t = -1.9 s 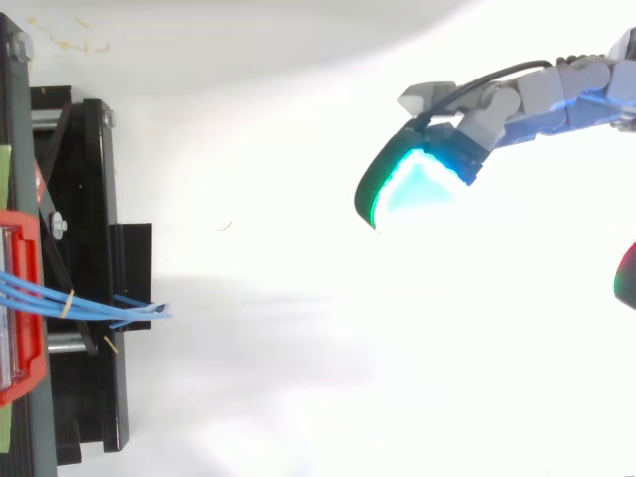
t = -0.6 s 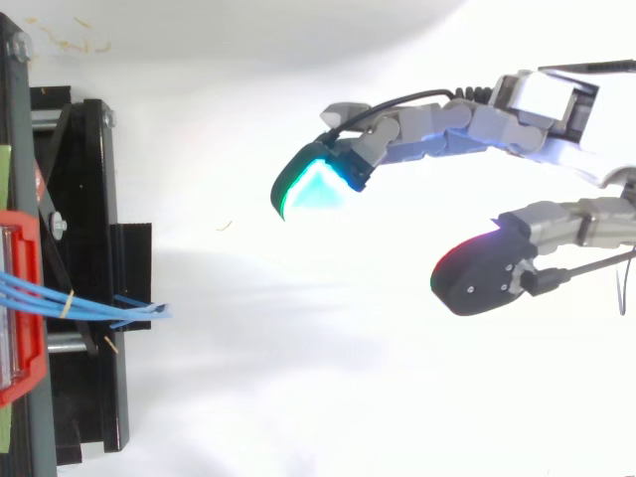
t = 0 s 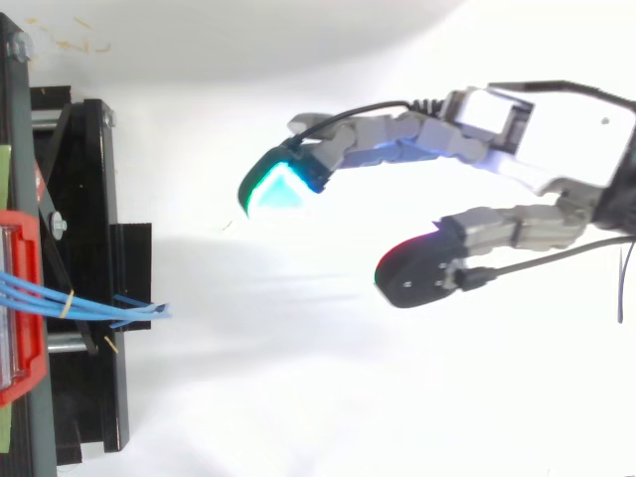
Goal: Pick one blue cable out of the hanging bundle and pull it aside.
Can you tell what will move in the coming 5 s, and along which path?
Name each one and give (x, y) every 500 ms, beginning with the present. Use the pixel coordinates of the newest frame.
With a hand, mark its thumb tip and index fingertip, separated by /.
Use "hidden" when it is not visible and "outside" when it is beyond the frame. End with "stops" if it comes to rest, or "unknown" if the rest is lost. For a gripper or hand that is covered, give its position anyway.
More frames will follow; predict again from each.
blue cable: (84, 315) (84, 315) (84, 315) (84, 315) (84, 316) (84, 321) (84, 326) (84, 332) (85, 336) stops
tan rubber band: (68, 304) (68, 304) (68, 304) (67, 304) (66, 307) (66, 311) (68, 318) (71, 324) (74, 330) (79, 334) (90, 334)
robot hand with glowing fingertips: (370, 272)/(262, 225) (224, 286)/(152, 256) (192, 310)/(130, 287) (153, 332)/(103, 313) (122, 349)/(90, 330) (100, 370)/(83, 345) (94, 375)/(86, 353) (88, 380)/(89, 361) (84, 388)/(93, 368) (93, 403)/(99, 372) (114, 399)/(103, 365)

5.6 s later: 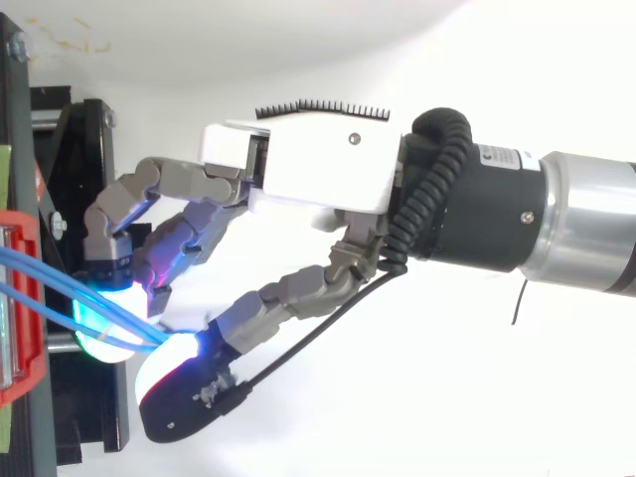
blue cable: (95, 296) (96, 295) (97, 294) (97, 293) (98, 284) (100, 281) (102, 277) (103, 266) (107, 267) (114, 240) (118, 229)
blue cable: (93, 303) (94, 302) (95, 301) (95, 300) (96, 293) (98, 294) (99, 286) (100, 273) (104, 277) (109, 257) (113, 247)
blue cable: (89, 332) (90, 332) (91, 333) (91, 333) (91, 322) (94, 321) (95, 317) (95, 306) (99, 302) (104, 301) (109, 298)
tan rubber band: (103, 335) (106, 337) (108, 339) (110, 341) (107, 331) (115, 337) (120, 339) (116, 321) (118, 315) (129, 317) (129, 313)
robot hand with glowing fingertips: (139, 395)/(107, 358) (142, 395)/(107, 357) (145, 395)/(107, 356) (148, 396)/(106, 356) (97, 341)/(110, 345) (112, 357)/(115, 343) (123, 354)/(113, 337) (99, 310)/(122, 318) (106, 307)/(121, 312) (125, 295)/(133, 290) (115, 262)/(137, 277)

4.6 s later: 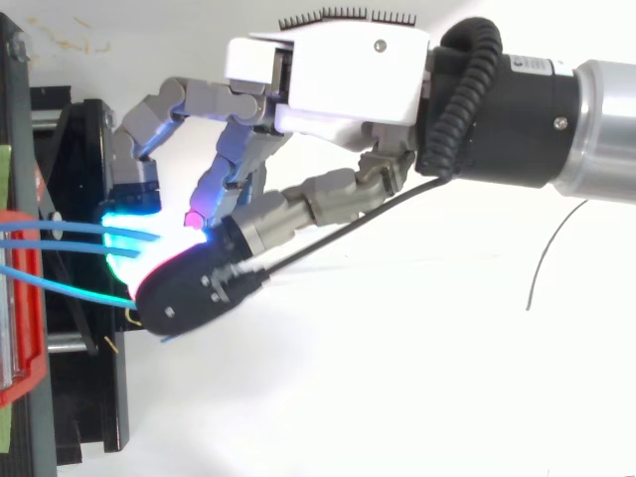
blue cable: (115, 233) (118, 229) (119, 224) (120, 220) (120, 220) (121, 223) (123, 229) (120, 229) (118, 229) (119, 229) (127, 230)
blue cable: (110, 251) (113, 247) (114, 247) (114, 248) (114, 247) (114, 249) (113, 260) (111, 264) (110, 266) (112, 263) (117, 263)
blue cable: (105, 300) (109, 298) (109, 298) (110, 297) (111, 296) (109, 297) (95, 302) (91, 300) stops
tan rubber band: (131, 317) (129, 313) (127, 314) (126, 314) (126, 312) (125, 313) (113, 319) stops
robot hand with glowing fingertips: (129, 292)/(136, 284) (117, 264)/(137, 276) (124, 269)/(135, 271) (123, 263)/(133, 267) (114, 248)/(135, 265) (119, 261)/(134, 270) (142, 287)/(132, 277) (128, 268)/(126, 278) (116, 251)/(121, 279) (112, 245)/(127, 277) (180, 297)/(133, 276)

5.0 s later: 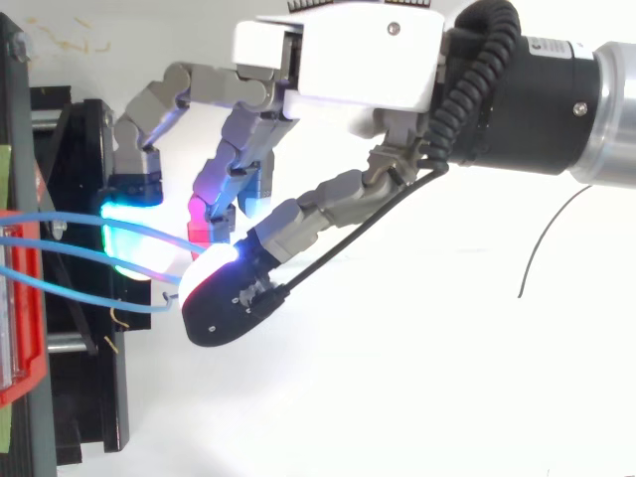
blue cable: (127, 230) (129, 230) (131, 232) (134, 232) (138, 228) (139, 231) stops
blue cable: (117, 263) (118, 264) (119, 268) (116, 250) (115, 248) stops
robot hand with glowing fingertips: (180, 297)/(133, 276) (142, 280)/(133, 279) (136, 277)/(136, 281) (139, 276)/(139, 278) (161, 278)/(160, 273) (155, 268)/(169, 275) (165, 279)/(172, 278) (160, 275)/(172, 280) (148, 262)/(172, 280) (154, 271)/(173, 280) (146, 260)/(172, 279)

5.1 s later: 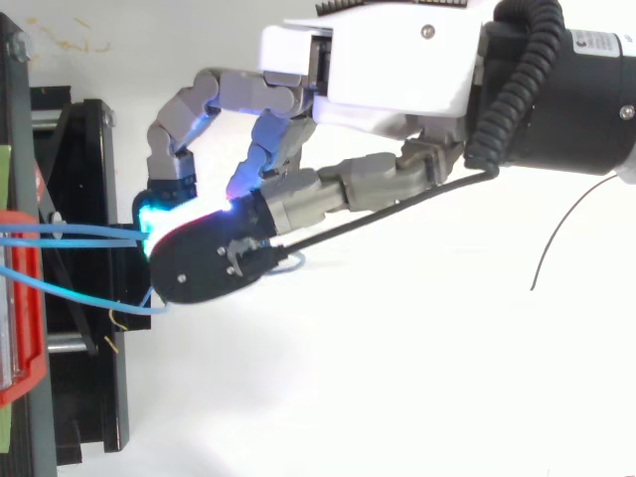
blue cable: (139, 236) (139, 241) (139, 252) (139, 251) (139, 250) (139, 260) (137, 304) (135, 321) (133, 331) stops
blue cable: (111, 246) (111, 246) (111, 246) (111, 246) (111, 246) (109, 251) (100, 272) (93, 284) stops
robot hand with glowing fingertips: (145, 257)/(172, 278) (153, 269)/(173, 280) (171, 290)/(173, 280) (171, 290)/(173, 280) (171, 289)/(173, 279) (176, 302)/(177, 293) (195, 360)/(196, 356) (197, 381)/(195, 383) (193, 391)/(186, 394) (195, 398)/(187, 398) (195, 398)/(187, 398)

